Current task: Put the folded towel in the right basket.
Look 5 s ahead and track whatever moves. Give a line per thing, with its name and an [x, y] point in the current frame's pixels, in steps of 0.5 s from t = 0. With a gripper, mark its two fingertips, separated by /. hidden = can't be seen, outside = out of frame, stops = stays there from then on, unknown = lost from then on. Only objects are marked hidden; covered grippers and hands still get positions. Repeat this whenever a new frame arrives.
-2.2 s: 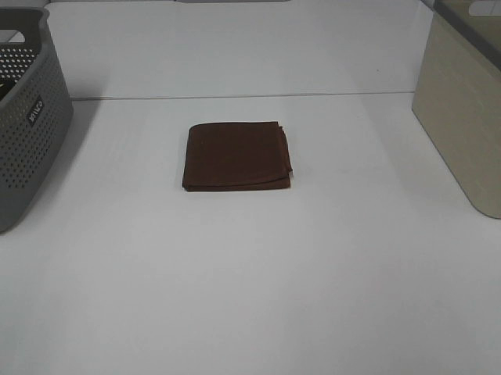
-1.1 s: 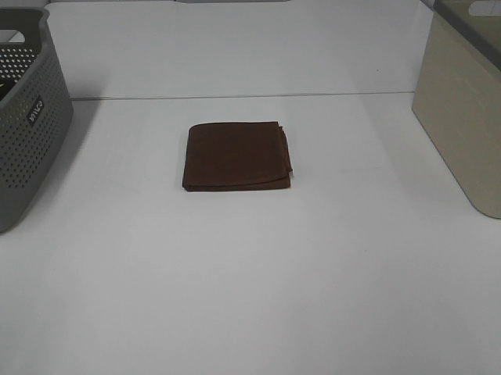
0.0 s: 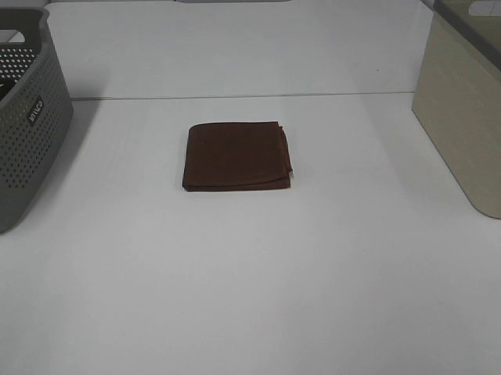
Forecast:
black gripper: outside outside outside outside outside outside outside [286, 84]/[327, 91] [279, 102]/[318, 110] [267, 134]/[300, 146] [263, 155]/[280, 162]

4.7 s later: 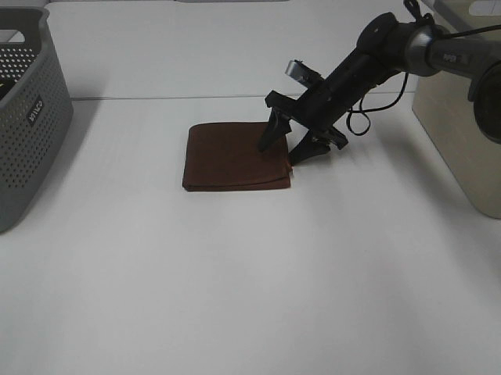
folded brown towel: [236, 156] [240, 152] [276, 100] [367, 19] [462, 11] [497, 37] hidden hidden hidden hidden hidden
black gripper: [261, 149]/[291, 163] [266, 155]/[272, 156] [276, 84]/[283, 87] outside outside outside outside outside outside outside outside

